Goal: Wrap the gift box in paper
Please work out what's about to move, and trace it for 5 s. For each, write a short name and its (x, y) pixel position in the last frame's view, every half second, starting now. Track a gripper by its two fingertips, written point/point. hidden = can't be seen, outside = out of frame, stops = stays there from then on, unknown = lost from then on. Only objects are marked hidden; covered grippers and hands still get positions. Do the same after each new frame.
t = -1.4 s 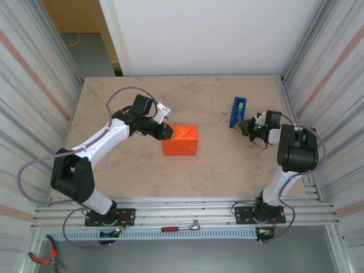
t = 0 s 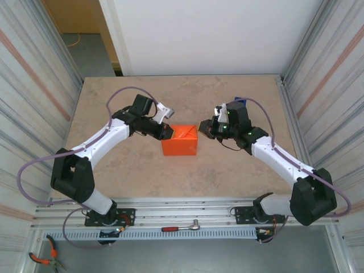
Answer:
robot's left gripper: (174, 135)/(174, 135) (174, 135)/(174, 135) (174, 135)/(174, 135) (174, 135)/(174, 135) (174, 135)/(174, 135) (177, 124)/(177, 124) (181, 127)/(181, 127) (180, 130)/(180, 130) (183, 126)/(183, 126) (182, 128)/(182, 128) (179, 126)/(179, 126)
robot's right gripper: (197, 128)/(197, 128) (184, 130)/(184, 131) (182, 130)/(182, 131) (182, 133)/(182, 134) stops

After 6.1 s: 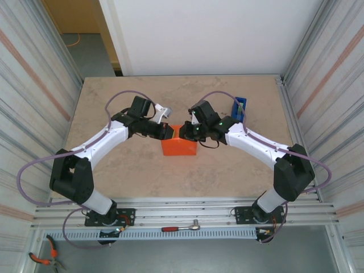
robot's right gripper: (180, 135)/(182, 135) (180, 135)/(182, 135) (178, 136)/(182, 136) (176, 135)/(183, 135) (175, 135)/(183, 136) (175, 134)/(183, 136) (178, 133)/(187, 136) (180, 131)/(180, 131) (180, 127)/(180, 127) (178, 129)/(179, 129) (178, 133)/(178, 133)

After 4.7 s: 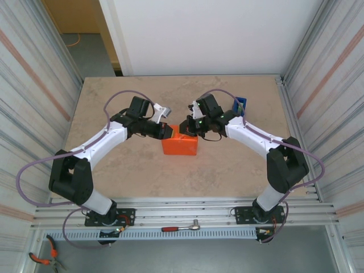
robot's left gripper: (174, 135)/(174, 135) (174, 135)/(174, 135) (174, 135)/(174, 135) (174, 134)/(174, 134) (174, 133)/(175, 133) (175, 134)/(175, 134) (175, 135)/(175, 135) (175, 134)/(175, 135) (164, 122)/(170, 124) (149, 122)/(164, 126) (139, 125)/(156, 129)
robot's right gripper: (178, 132)/(179, 132) (176, 136)/(177, 136) (178, 141)/(179, 141) (178, 140)/(178, 140) (179, 138)/(179, 138) (185, 145)/(186, 145) (192, 147)/(192, 147) (185, 144)/(185, 144) (189, 140)/(189, 140) (182, 117)/(184, 118) (179, 123)/(180, 123)

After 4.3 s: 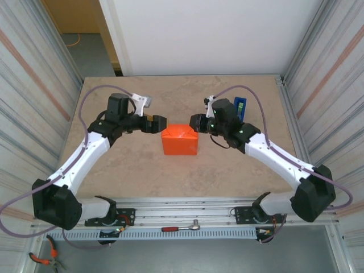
orange paper-wrapped gift box: (180, 139) (180, 139) (180, 139) (180, 139) (180, 139) (180, 139) (180, 139) (180, 135) (180, 120) (180, 118) (180, 117)
robot's left gripper: (153, 118)/(167, 122) (142, 124)/(158, 128) (139, 123)/(156, 127) (138, 124)/(155, 129) (138, 124)/(155, 130) (141, 132)/(157, 134) (150, 152)/(166, 155) (152, 141)/(169, 143) (150, 117)/(167, 120) (114, 116)/(136, 119) (99, 132)/(120, 132)
robot's right gripper: (190, 120)/(191, 121) (179, 123)/(180, 124) (178, 122)/(180, 122) (172, 124)/(175, 125) (174, 121)/(182, 122) (198, 140)/(209, 141) (193, 153)/(206, 154) (193, 134)/(206, 136) (202, 117)/(215, 121) (225, 123)/(244, 129) (250, 124)/(269, 132)

